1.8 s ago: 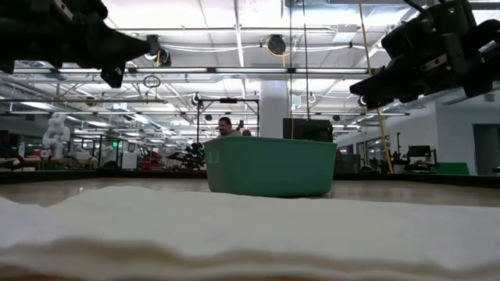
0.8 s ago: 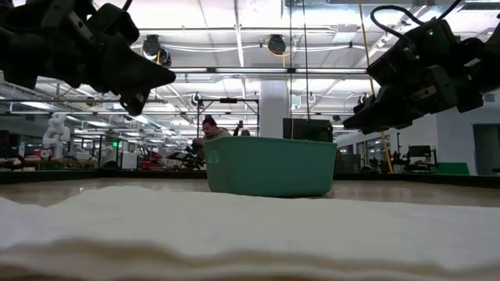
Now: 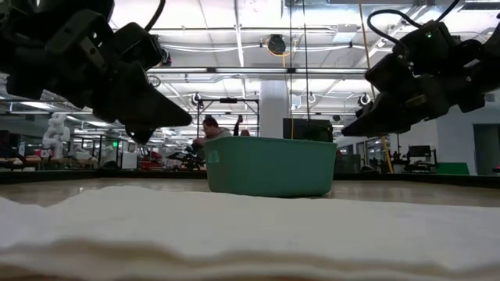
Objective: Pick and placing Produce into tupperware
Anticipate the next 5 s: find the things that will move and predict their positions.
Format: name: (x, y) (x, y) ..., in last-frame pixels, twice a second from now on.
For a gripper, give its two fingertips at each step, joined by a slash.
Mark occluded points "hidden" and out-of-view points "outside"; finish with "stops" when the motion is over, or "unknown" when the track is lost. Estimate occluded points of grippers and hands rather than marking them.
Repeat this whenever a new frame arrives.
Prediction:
robot's left gripper: (191, 120)/(191, 120) (184, 127)/(184, 127) (177, 136)/(177, 136) (190, 149)/(190, 149) (196, 156)/(196, 156) (200, 157)/(200, 157) (206, 157)/(206, 157) (212, 158)/(212, 158) (220, 161)/(220, 161) (224, 162)/(224, 162) (224, 163)/(224, 163)
robot's right gripper: (344, 130)/(344, 130) (344, 144)/(344, 144) (340, 148)/(340, 148) (331, 155)/(331, 155) (332, 155)/(332, 155) (328, 151)/(328, 151) (327, 148)/(327, 148) (328, 146)/(328, 146) (331, 151)/(331, 151) stops

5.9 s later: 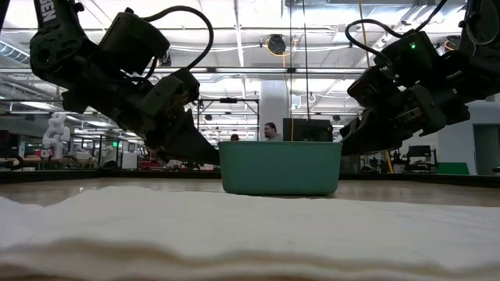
robot's left gripper: (225, 163)/(225, 162) (220, 170)/(220, 170) (217, 167)/(217, 167) (222, 160)/(222, 160) (223, 160)/(223, 160) (221, 163)/(221, 163) (212, 176)/(212, 176) (205, 170)/(205, 170) (195, 157)/(195, 157) (175, 81)/(175, 81) (150, 55)/(150, 55)
robot's right gripper: (332, 151)/(332, 151) (333, 153)/(333, 153) (333, 153)/(333, 153) (333, 149)/(333, 149) (334, 148)/(334, 148) (334, 148)/(334, 148) (334, 148)/(334, 148) (337, 157)/(337, 157) (352, 129)/(352, 129) (365, 100)/(365, 100) (368, 89)/(368, 89)

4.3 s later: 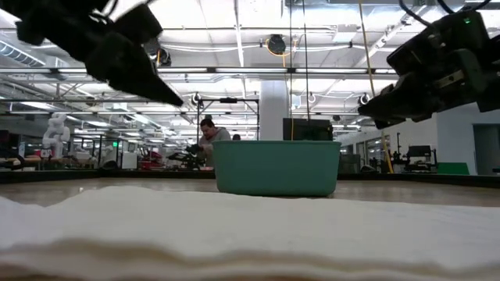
robot's left gripper: (185, 106)/(185, 106) (159, 58)/(159, 58) (140, 46)/(140, 46) (131, 44)/(131, 44) (130, 56)/(130, 56) (123, 50)/(123, 50) (113, 30)/(112, 30) (114, 36)/(114, 36) (115, 47)/(115, 46) (115, 56)/(115, 56) (115, 57)/(115, 56)
robot's right gripper: (358, 109)/(358, 109) (368, 94)/(368, 94) (369, 85)/(369, 85) (367, 80)/(367, 80) (367, 76)/(367, 76) (366, 78)/(366, 78) (366, 78)/(366, 78) (366, 78)/(366, 78) (363, 73)/(363, 73) (365, 60)/(365, 60) (375, 41)/(375, 41)

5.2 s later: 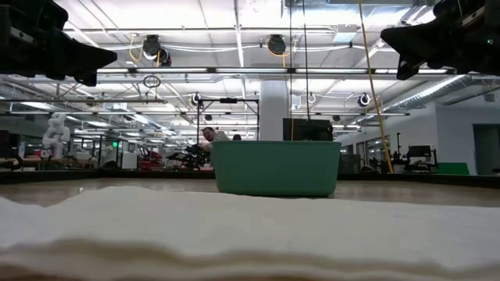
robot's left gripper: (115, 57)/(115, 56) (119, 69)/(119, 69) (116, 68)/(116, 68) (117, 72)/(116, 72) (117, 78)/(117, 78) stops
robot's right gripper: (381, 42)/(381, 42) (385, 65)/(385, 65) (392, 82)/(392, 82) (395, 89)/(395, 89) (394, 83)/(394, 83) stops

